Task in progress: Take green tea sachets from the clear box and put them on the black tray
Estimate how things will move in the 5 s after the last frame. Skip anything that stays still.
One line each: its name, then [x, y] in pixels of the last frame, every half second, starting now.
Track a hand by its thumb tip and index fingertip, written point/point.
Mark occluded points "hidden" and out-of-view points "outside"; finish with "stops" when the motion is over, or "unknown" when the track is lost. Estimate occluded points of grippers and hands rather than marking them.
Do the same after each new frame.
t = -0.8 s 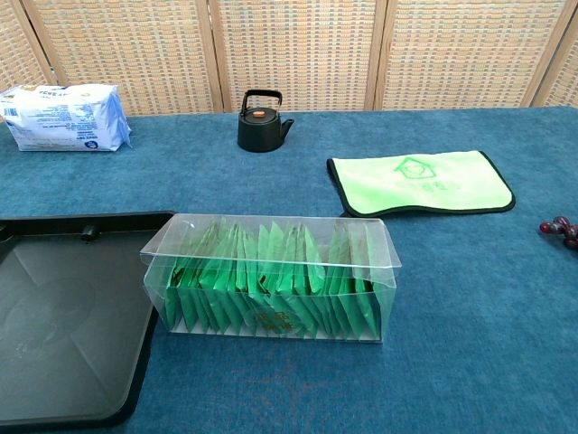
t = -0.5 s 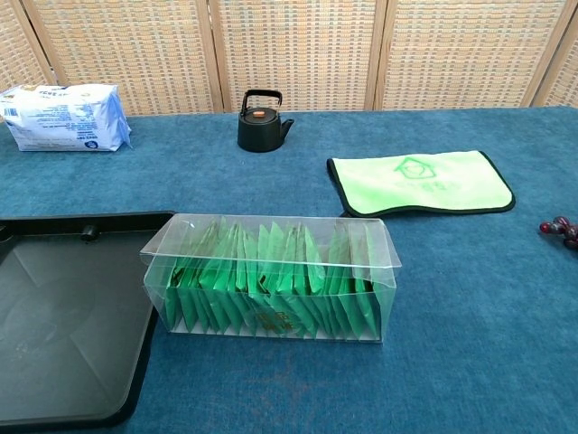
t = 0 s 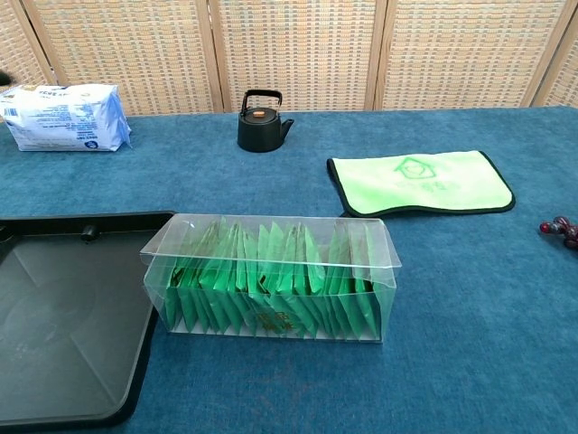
clear plastic box lid: [273, 241] [273, 241] [273, 241] [273, 221] [277, 196] [281, 179] [281, 191] stops
five-fingered robot hand: [0, 222]/[13, 80] [133, 268]/[230, 138] [217, 284]/[304, 184] [264, 233]/[309, 206] [249, 185]/[281, 165] [235, 146]/[260, 125] [221, 158]/[256, 111] [192, 207]/[234, 179] [215, 244]/[258, 219] [265, 254]/[304, 232] [276, 264]/[310, 247]

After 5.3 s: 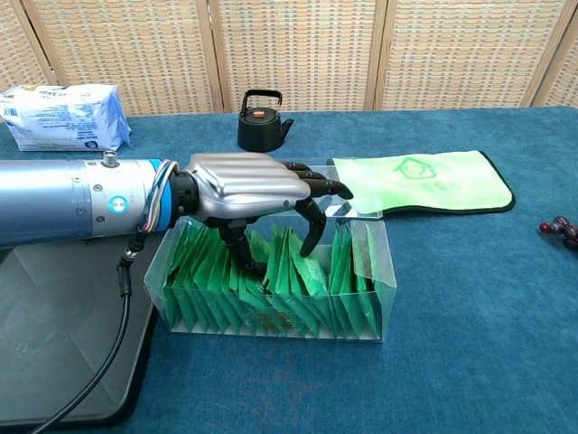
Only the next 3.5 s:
bunch of green tea sachets: [295, 280] [300, 279] [294, 259] [291, 211] [292, 144] [216, 110] [39, 165] [39, 249]
five-fingered robot hand: [273, 270]/[303, 256] [284, 260]/[296, 258] [295, 241]/[301, 243] [290, 183]/[302, 174] [281, 112]/[293, 100] [199, 76]/[209, 65] [24, 130]/[30, 124] [0, 160]/[0, 143]

